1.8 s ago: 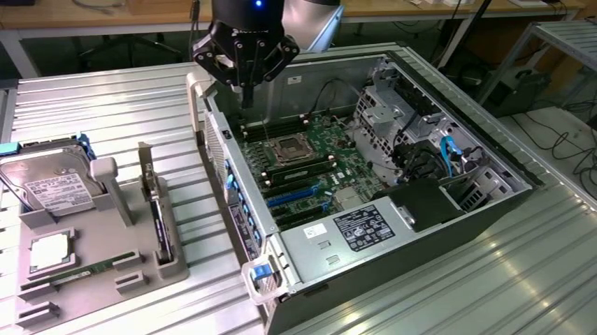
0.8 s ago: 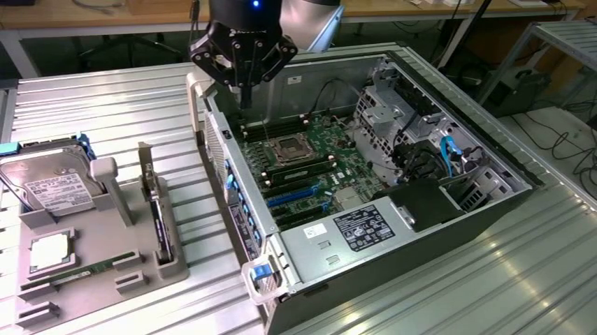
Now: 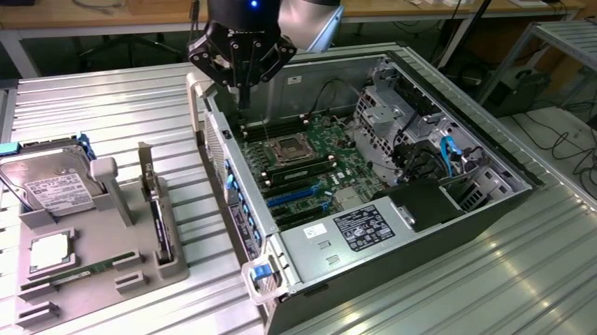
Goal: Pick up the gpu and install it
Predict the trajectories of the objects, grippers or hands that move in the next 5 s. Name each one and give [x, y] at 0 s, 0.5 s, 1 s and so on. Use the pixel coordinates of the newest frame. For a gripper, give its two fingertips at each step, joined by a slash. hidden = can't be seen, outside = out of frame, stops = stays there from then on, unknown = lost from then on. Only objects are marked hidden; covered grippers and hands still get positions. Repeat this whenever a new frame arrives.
gripper: [244, 105]/[243, 106] [243, 106]/[243, 106] [242, 106]/[242, 106] [241, 106]/[241, 106] [237, 107]/[237, 107] [230, 109]/[230, 109] [226, 110]/[225, 110] [222, 111]/[221, 111] [217, 112]/[217, 112] [213, 113]/[212, 113] [209, 114]/[209, 114]

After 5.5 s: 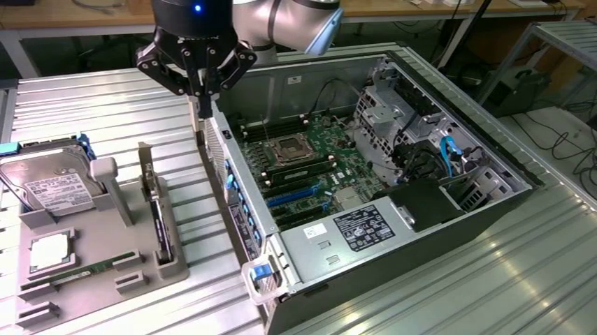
gripper: [206, 115]/[206, 115] [203, 115]/[202, 115] [199, 116]/[199, 116] [196, 117]/[195, 117] [192, 118]/[191, 118] [188, 119]/[187, 119] [184, 119]/[184, 119] [182, 120]/[181, 120] [178, 121]/[178, 121] [174, 122]/[174, 122] [171, 123]/[171, 123]

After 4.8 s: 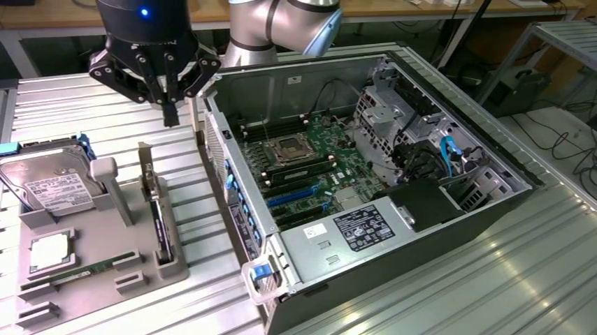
gripper: [173, 122]/[172, 123] [170, 123]/[169, 123] [166, 124]/[166, 124] [163, 125]/[163, 125] [156, 127]/[156, 127] [147, 130]/[147, 130] [138, 132]/[138, 132] [131, 134]/[130, 134] stops

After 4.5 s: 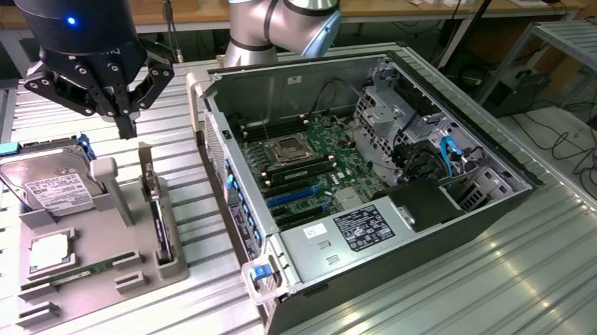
gripper: [131, 134]/[130, 134] [131, 134]/[130, 134] [139, 133]/[122, 136] [150, 130]/[109, 136] [154, 130]/[103, 139] [155, 134]/[104, 144] [157, 142]/[107, 152] [158, 146]/[108, 156] [159, 150]/[109, 160] [160, 153]/[110, 163] [161, 157]/[112, 168]

